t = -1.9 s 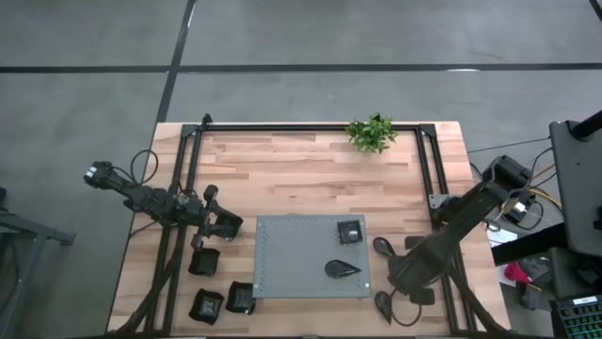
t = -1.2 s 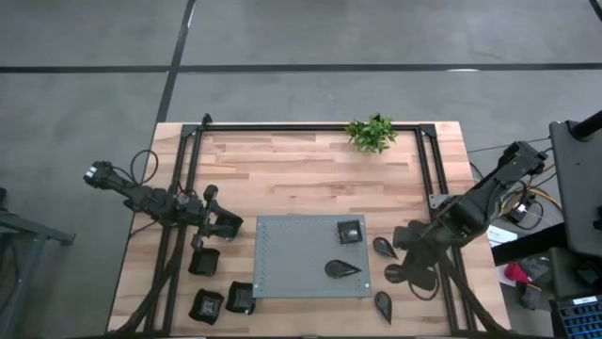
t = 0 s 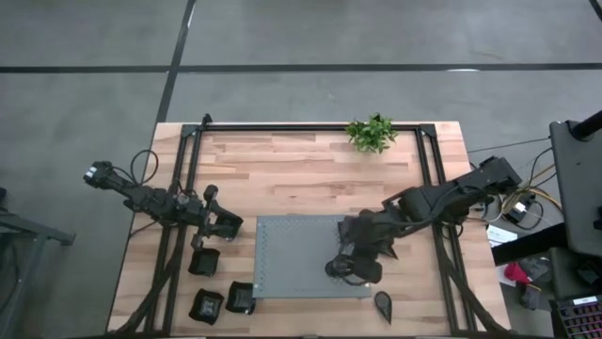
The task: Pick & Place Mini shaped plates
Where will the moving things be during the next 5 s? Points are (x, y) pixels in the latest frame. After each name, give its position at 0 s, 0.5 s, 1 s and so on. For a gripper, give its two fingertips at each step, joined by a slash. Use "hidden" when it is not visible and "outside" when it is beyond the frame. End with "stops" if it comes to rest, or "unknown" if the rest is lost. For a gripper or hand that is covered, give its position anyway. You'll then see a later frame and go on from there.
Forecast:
black teardrop plate: (350, 264) (343, 263) (344, 263) (344, 264) (343, 266) (342, 269) stops
robot's right gripper: (353, 259)/(353, 259) (346, 260)/(346, 260) (348, 259)/(348, 259) (348, 259)/(348, 259) (348, 259)/(348, 257) (349, 262)/(349, 258) (346, 264)/(345, 261) (330, 253)/(330, 253) (330, 257)/(330, 257) (331, 258)/(331, 258) (347, 247)/(347, 247)

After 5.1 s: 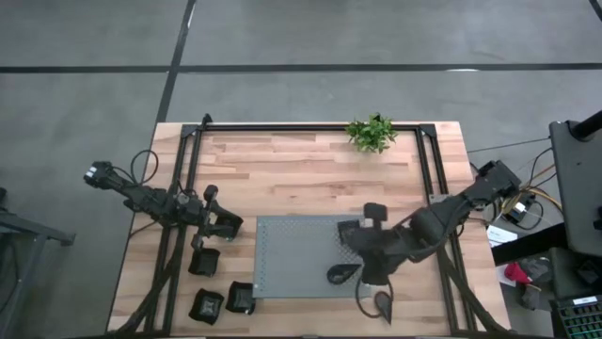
robot's right gripper: (352, 244)/(352, 244) (381, 240)/(381, 240) (388, 242)/(389, 239) (389, 238)/(395, 233) (385, 243)/(389, 239) (385, 244)/(388, 241) (384, 246)/(387, 244) (385, 246)/(385, 245) (388, 243)/(388, 243) (391, 240)/(391, 240) (378, 247)/(378, 247)

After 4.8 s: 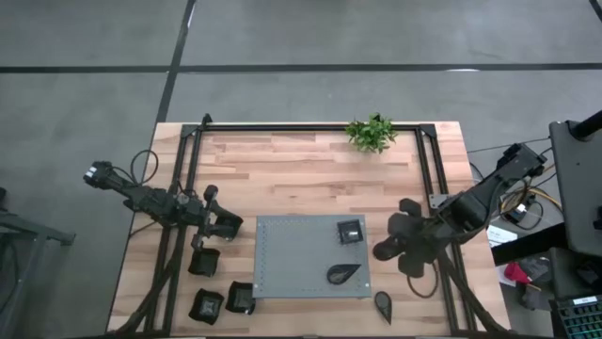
black teardrop plate: (388, 250) (367, 263) (348, 269) (344, 272) stops
robot's right gripper: (386, 242)/(386, 242) (363, 256)/(363, 256) (340, 267)/(340, 267) (337, 266)/(336, 266) (338, 266)/(338, 266) (336, 265)/(336, 263) (341, 267)/(340, 260) (363, 272)/(363, 268) (397, 268)/(400, 264) (399, 287)/(404, 279) (391, 301)/(395, 294)

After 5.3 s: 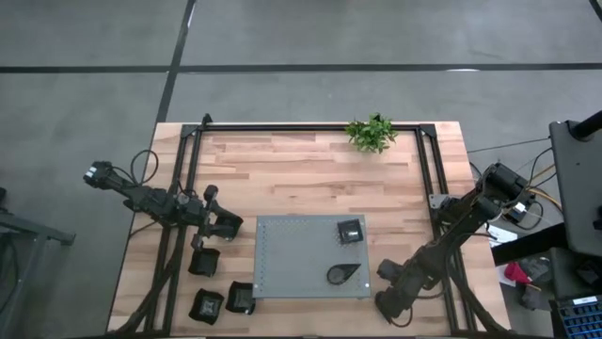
black teardrop plate: (384, 306) (384, 306) (384, 306) (387, 307) (394, 306) (401, 301) (405, 293) (397, 287) (378, 279) (356, 271) hidden
robot's right gripper: (389, 302)/(393, 296) (388, 303)/(391, 298) (388, 302)/(390, 299) (388, 301)/(389, 299) (391, 299)/(391, 299) (405, 294)/(405, 294) (403, 286)/(403, 286) (389, 285)/(389, 285) (369, 258)/(369, 258) (347, 257)/(347, 257) (335, 266)/(335, 266)

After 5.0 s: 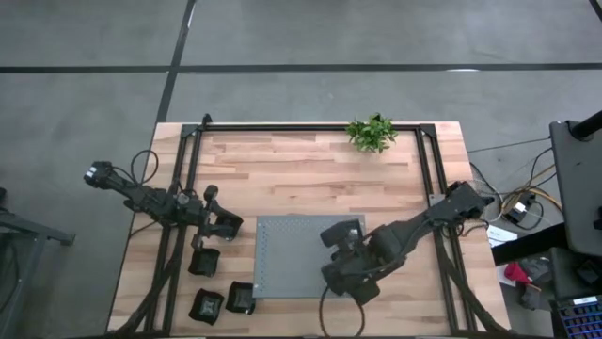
robot's right gripper: (335, 266)/(335, 266) (335, 266)/(335, 266) (336, 266)/(334, 264) (342, 265)/(341, 263) (352, 267)/(352, 267) (370, 246)/(370, 246) (376, 229)/(376, 229) (385, 222)/(385, 222) (391, 210)/(391, 210) (386, 219)/(386, 219) (386, 220)/(386, 220)

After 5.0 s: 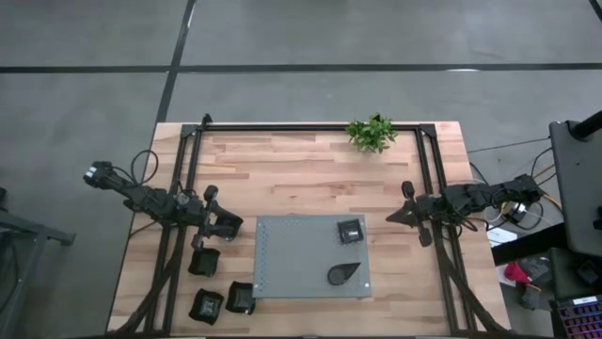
robot's left gripper: (236, 217)/(234, 228) (236, 217)/(234, 228) (236, 217)/(234, 228) (235, 212)/(233, 222) (231, 205)/(226, 212) (232, 190)/(231, 195) (236, 207)/(233, 212) (240, 212)/(238, 221) (240, 222)/(239, 232) (237, 230)/(237, 240) (231, 232)/(231, 242)

